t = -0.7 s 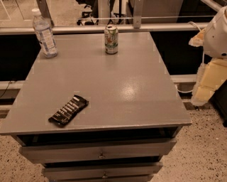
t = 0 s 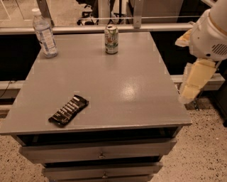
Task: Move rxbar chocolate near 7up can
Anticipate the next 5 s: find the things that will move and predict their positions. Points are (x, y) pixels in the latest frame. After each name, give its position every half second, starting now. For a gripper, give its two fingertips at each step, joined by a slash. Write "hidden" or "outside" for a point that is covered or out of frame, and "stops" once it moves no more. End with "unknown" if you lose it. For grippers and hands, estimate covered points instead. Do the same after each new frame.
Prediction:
robot gripper: (184, 101)/(176, 43) (149, 104)/(142, 52) (115, 108)/(107, 61) (110, 109)/(104, 63) (99, 109)/(95, 66) (87, 115)/(84, 71) (81, 119)/(79, 76) (78, 121)/(76, 82) (74, 124)/(73, 88) (72, 121)/(71, 91) (71, 118)/(71, 94)

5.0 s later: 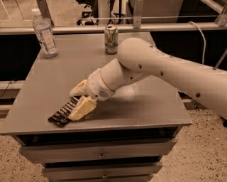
black rxbar chocolate bar: (68, 111) (76, 96) (84, 82) (91, 69) (102, 61) (114, 55) (127, 49) (126, 50) (124, 50) (124, 54) (125, 56)
robot gripper: (71, 118)/(71, 94) (79, 100)/(79, 83) (87, 86)/(87, 71) (93, 73)/(94, 57) (104, 65)/(105, 50) (116, 59)/(119, 45) (129, 53)/(132, 41) (128, 53)/(131, 42) (126, 54)/(130, 43) (125, 57)/(130, 41) (128, 61)/(137, 35)

